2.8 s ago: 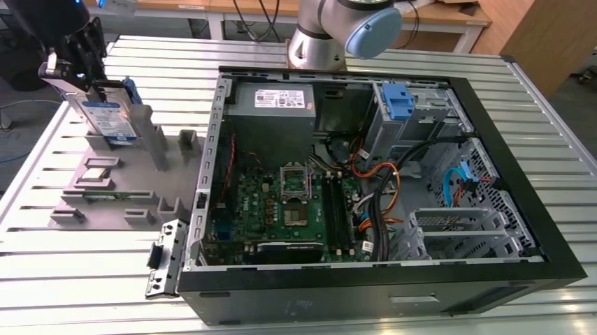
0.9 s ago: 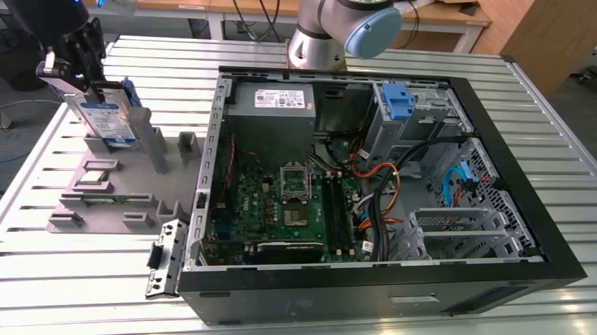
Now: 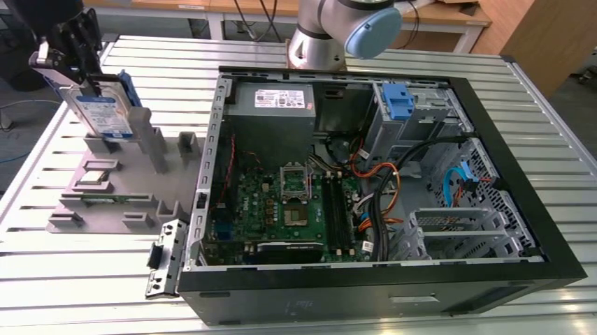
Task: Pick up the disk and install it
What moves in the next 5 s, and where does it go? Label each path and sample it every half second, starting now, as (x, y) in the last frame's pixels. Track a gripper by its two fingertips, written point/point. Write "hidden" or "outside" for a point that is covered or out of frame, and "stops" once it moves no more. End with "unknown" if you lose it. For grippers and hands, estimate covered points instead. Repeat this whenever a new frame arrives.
hard disk in blue caddy: (104, 111) (103, 110) (103, 109) (103, 109) (99, 102) (96, 95) (92, 88) (89, 81) (84, 73) (79, 64) (76, 59)
gripper: (99, 87)/(93, 98) (99, 86)/(93, 97) (99, 85)/(93, 97) (98, 85)/(92, 96) (98, 83)/(91, 95) (94, 77)/(88, 88) (89, 67)/(82, 78) (83, 56)/(76, 67) (77, 44)/(69, 55) (71, 32)/(63, 43) (67, 25)/(59, 37)

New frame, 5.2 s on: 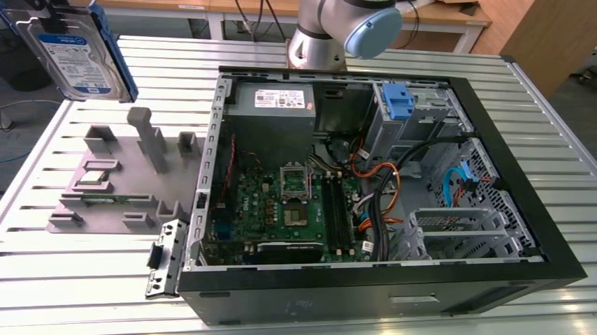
hard disk in blue caddy: (75, 57) (74, 56) (73, 55) (73, 54) (71, 52) (70, 49) (69, 47) (68, 45) (65, 41) (63, 37) (62, 34)
gripper: (67, 25)/(59, 36) (67, 24)/(58, 36) (66, 22)/(57, 33) (65, 22)/(57, 33) (65, 21)/(56, 32) (63, 18)/(55, 29) (61, 15)/(53, 26) (60, 11)/(51, 22) (58, 8)/(49, 19) (55, 3)/(46, 14) outside/(43, 9)

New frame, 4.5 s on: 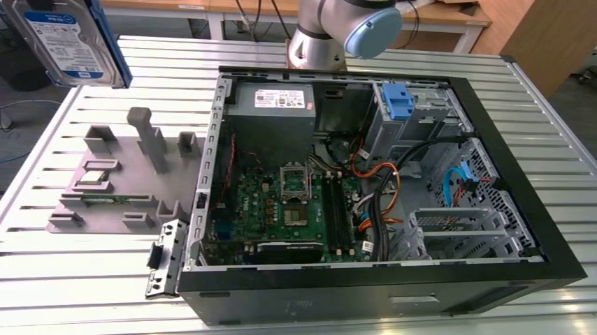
hard disk in blue caddy: (63, 37) (62, 34) (60, 31) (59, 28) stops
gripper: (55, 3)/(46, 14) outside/(43, 9) outside/(41, 6) outside/(39, 1) outside stops

